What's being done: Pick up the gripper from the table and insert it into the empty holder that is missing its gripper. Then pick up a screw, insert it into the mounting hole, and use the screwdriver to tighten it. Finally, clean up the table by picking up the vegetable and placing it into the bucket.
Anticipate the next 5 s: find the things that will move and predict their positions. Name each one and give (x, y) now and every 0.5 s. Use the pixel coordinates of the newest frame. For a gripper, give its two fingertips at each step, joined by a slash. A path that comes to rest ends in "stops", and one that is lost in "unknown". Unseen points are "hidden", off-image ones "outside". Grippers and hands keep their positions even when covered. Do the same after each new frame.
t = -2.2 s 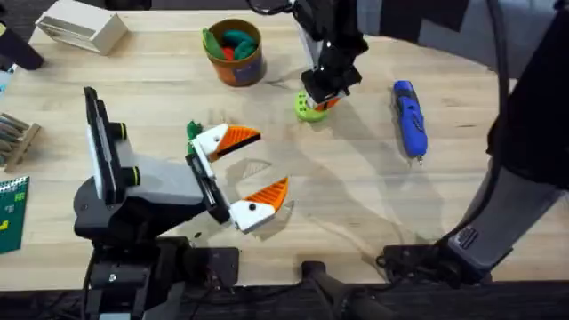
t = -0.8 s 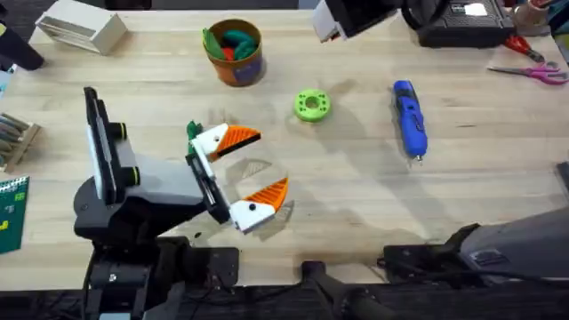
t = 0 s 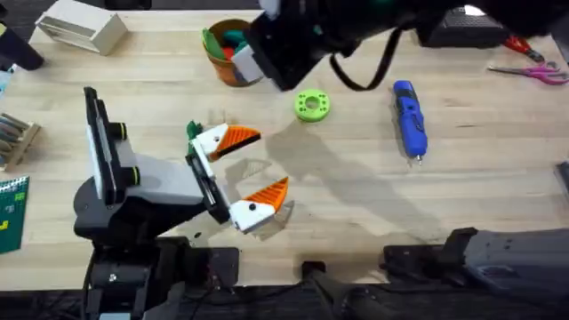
right gripper: (247, 78)/(249, 76) (231, 108)/(233, 105) (231, 130)/(233, 127) (223, 128)/(225, 125) (218, 137)/(219, 135) (217, 139)/(219, 136) (217, 141)/(219, 138) (216, 142)/(218, 139) (214, 146)/(218, 136) (215, 146)/(225, 112) (252, 124)/(263, 88)

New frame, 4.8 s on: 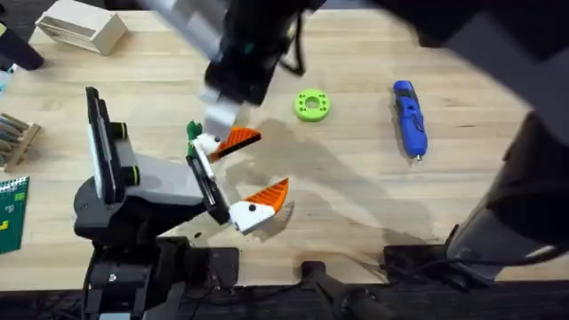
small black screw: (218, 139) (218, 139) (218, 139) (218, 139) (223, 149) (228, 160) stops
left gripper: (260, 135)/(288, 178) (260, 135)/(288, 178) (260, 135)/(288, 178) (260, 135)/(288, 178) (266, 145)/(281, 167) (272, 154)/(275, 158) stops
right gripper: (220, 131)/(232, 91) (300, 113)/(309, 84) (381, 96)/(387, 77) (413, 90)/(417, 75) (413, 91)/(417, 76) (413, 91)/(417, 76) (412, 91)/(417, 76) (407, 84)/(437, 75) (394, 102)/(432, 99) (389, 109)/(421, 104) (391, 112)/(415, 107)

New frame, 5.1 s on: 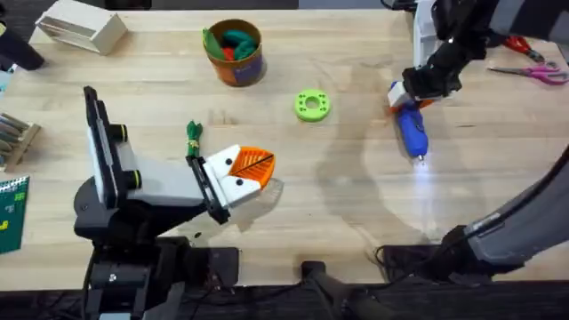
blue electric screwdriver: (409, 121) (407, 120) (412, 74) (399, 2) (373, 4) (326, 3) (269, 11) (265, 37) (229, 64) (212, 64) (205, 67)
right gripper: (391, 112)/(414, 108) (393, 110)/(414, 108) (400, 78)/(424, 79) outside outside outside outside (265, 0)/(269, 0) (212, 38)/(224, 0) (194, 68)/(204, 18) (191, 85)/(199, 32)

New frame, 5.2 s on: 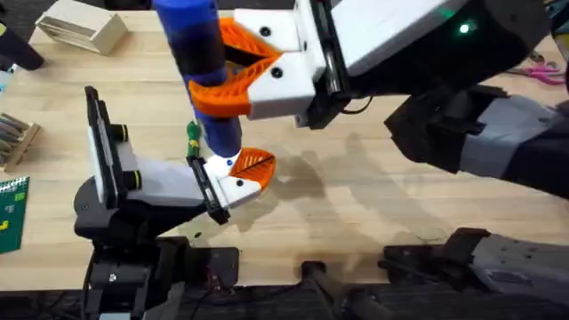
blue electric screwdriver: (203, 68) (197, 73) (195, 75) (193, 77) (193, 79) (193, 82) (194, 45) (196, 9) (229, 25) (372, 43) (379, 65)
right gripper: (189, 92)/(197, 37) (186, 99)/(194, 46) (184, 102)/(192, 50) (183, 105)/(189, 53) (183, 106)/(189, 54) (183, 108)/(189, 57) outside outside outside (347, 13)/(357, 0) (356, 52)/(364, 36)

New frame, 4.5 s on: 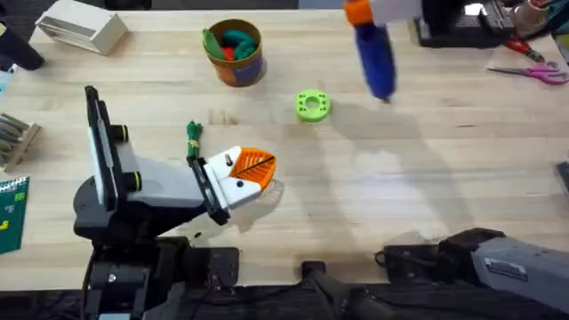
small black screw: (229, 163) (229, 163) (229, 163) (229, 163) (218, 140) (207, 135) (152, 112) hidden hidden hidden hidden
blue electric screwdriver: (372, 43) (379, 65) (386, 88) (389, 94) stops
left gripper: (274, 156)/(276, 158) (274, 156)/(276, 158) (274, 156)/(276, 158) (274, 156)/(276, 158) (262, 135)/(289, 181) (250, 127)/(282, 163) (204, 108)/(255, 129) (151, 82)/(219, 92) (120, 101)/(197, 104) (142, 125)/(207, 120) (163, 136)/(209, 129)
right gripper: (347, 13)/(357, 0) (356, 52)/(364, 36) (366, 90)/(371, 73) (368, 119)/(376, 77) (374, 96)/(390, 56) (400, 51)/(416, 27) (407, 85)/(413, 68) (397, 102)/(402, 90) (394, 101)/(398, 89) (389, 102)/(394, 90) (387, 103)/(391, 91)

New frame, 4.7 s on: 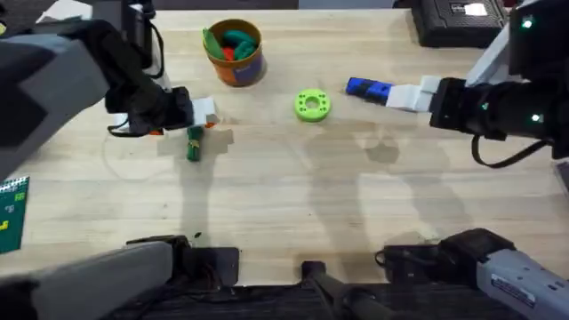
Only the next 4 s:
green toy asparagus bundle: (194, 141) (193, 142) (192, 142) (199, 118) (211, 77) (224, 36) (228, 26) (226, 37) (225, 44)
left gripper: (156, 134)/(212, 124) (168, 137)/(207, 133) (181, 140)/(201, 141) (192, 118)/(205, 120) (203, 79)/(217, 80) (214, 40)/(228, 41) (209, 24)/(236, 24) (192, 23)/(241, 23) (182, 22)/(244, 22)

